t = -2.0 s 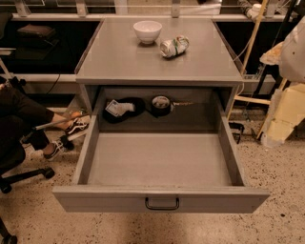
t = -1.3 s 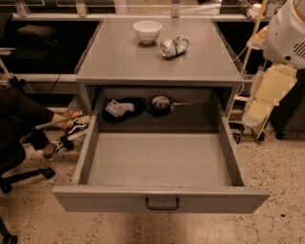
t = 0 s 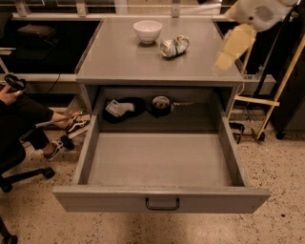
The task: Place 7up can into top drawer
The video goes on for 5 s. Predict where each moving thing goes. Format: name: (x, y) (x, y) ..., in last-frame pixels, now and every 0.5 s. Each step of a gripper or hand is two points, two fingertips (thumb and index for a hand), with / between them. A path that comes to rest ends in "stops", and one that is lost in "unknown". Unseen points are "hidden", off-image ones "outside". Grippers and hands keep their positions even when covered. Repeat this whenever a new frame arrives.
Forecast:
robot gripper: (217, 72)/(226, 16) (186, 59)/(193, 33) (176, 54)/(182, 38) (174, 50)/(188, 35) (171, 45)/(191, 33) (167, 41)/(193, 31) (163, 36)/(194, 29) (169, 31)/(200, 25) (168, 31)/(200, 26) (167, 31)/(200, 27) (164, 33)/(198, 28)
human hand: (10, 86)/(22, 92) outside (2, 118)/(10, 122) (3, 106)/(17, 111) (5, 101)/(19, 106) (8, 98)/(19, 105) (10, 95)/(19, 103) outside outside outside outside

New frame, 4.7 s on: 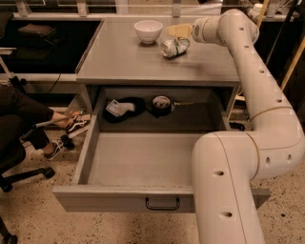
dented 7up can: (174, 47) (174, 47) (174, 47) (174, 47) (174, 47) (174, 47) (174, 47) (174, 47) (174, 46) (175, 46) (181, 30)
robot gripper: (165, 31)/(199, 28) (164, 34)/(197, 29) (164, 34)/(197, 29) (164, 34)/(197, 29) (159, 39)/(192, 31) (156, 44)/(189, 34) (155, 47)/(188, 36) (155, 48)/(187, 39) (158, 47)/(184, 40) (159, 46)/(185, 39) (165, 30)/(192, 23)

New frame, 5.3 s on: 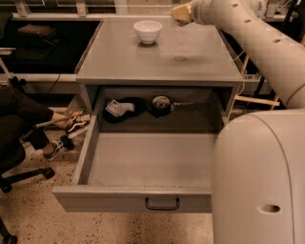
dented 7up can: (187, 15) (185, 17) (178, 19) (175, 29) (177, 37) (180, 45) (185, 66) (184, 77) (183, 91) (183, 128) (182, 156)
robot gripper: (171, 13)/(198, 8) (168, 15)/(196, 8) (160, 18)/(191, 9) (153, 29)/(191, 15) (152, 38)/(195, 22) (155, 46)/(201, 29) (156, 68)/(209, 49) (155, 78)/(209, 61) (155, 92)/(206, 78) (159, 127)/(205, 116) (161, 154)/(202, 148)
human hand: outside outside outside outside outside outside outside outside (1, 164)/(10, 168) (2, 170)/(12, 175) (1, 156)/(10, 161)

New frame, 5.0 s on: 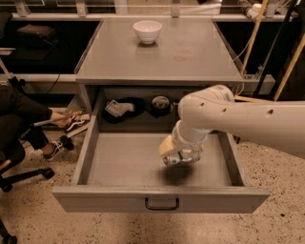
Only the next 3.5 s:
dented 7up can: (182, 156) (180, 159) (180, 163) (182, 168) (184, 173) (182, 169) (183, 172) (185, 173)
robot gripper: (161, 154)/(202, 148) (159, 157)/(200, 151) (157, 157)/(201, 151) (154, 155)/(204, 149) (152, 153)/(207, 148) (158, 146)/(225, 141) (169, 142)/(255, 138) (183, 141)/(293, 138)

